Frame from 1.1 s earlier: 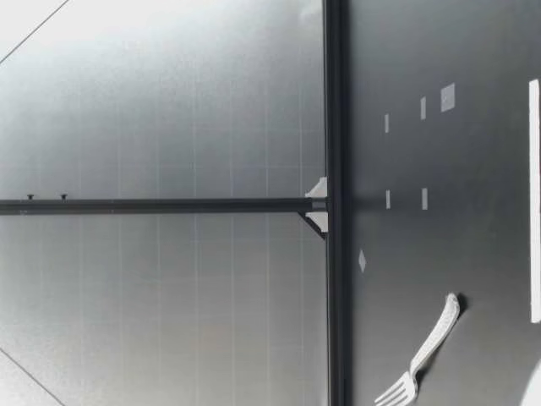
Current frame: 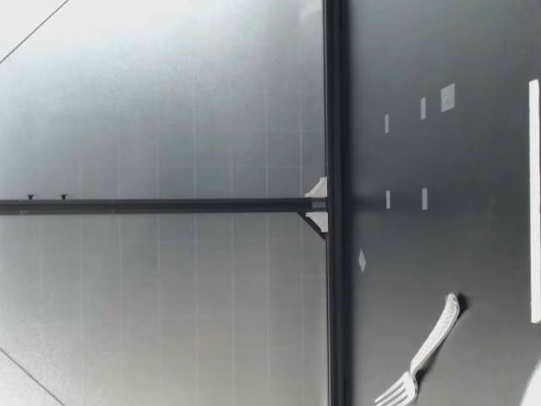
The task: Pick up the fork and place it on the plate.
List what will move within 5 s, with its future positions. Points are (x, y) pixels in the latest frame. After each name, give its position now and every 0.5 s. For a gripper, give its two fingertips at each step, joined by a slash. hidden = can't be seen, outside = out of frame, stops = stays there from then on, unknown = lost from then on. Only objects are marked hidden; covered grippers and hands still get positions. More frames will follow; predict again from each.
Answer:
silver fork: (421, 357) (421, 357) (421, 357) (421, 357) (421, 357) (421, 357) (421, 357) (421, 357) (423, 352) (371, 324) (228, 252)
left gripper: outside outside outside (265, 370)/(303, 393) (348, 357)/(380, 387) (382, 346)/(413, 377) (398, 356)/(426, 385) (406, 359)/(428, 382) (415, 366)/(419, 372) (369, 336)/(372, 341) (227, 250)/(223, 254)

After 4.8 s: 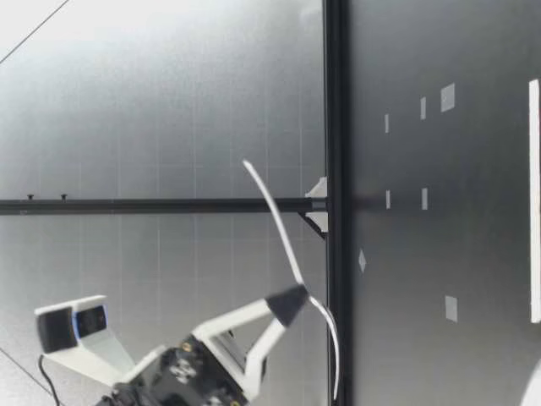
silver fork: (300, 282) (121, 208) (58, 180) (72, 173) (72, 173) (67, 173) (234, 171) (401, 169) (470, 189) (514, 214) (538, 234)
left gripper: (303, 288)/(307, 293) (112, 193)/(98, 195) (69, 158)/(47, 158) (84, 151)/(61, 151) (84, 151)/(61, 151) (107, 140)/(0, 144) (119, 186)/(35, 198) (132, 231)/(69, 251) (131, 235)/(75, 264) (127, 229)/(73, 267) (128, 226)/(75, 270)
right gripper: outside (45, 41)/(118, 39) (17, 71)/(95, 80) (24, 87)/(90, 96) (56, 90)/(85, 93) (58, 90)/(87, 92) (227, 49)/(239, 56) (396, 8)/(391, 19) (467, 28)/(457, 41) (513, 62)/(502, 77) (539, 89)/(529, 103)

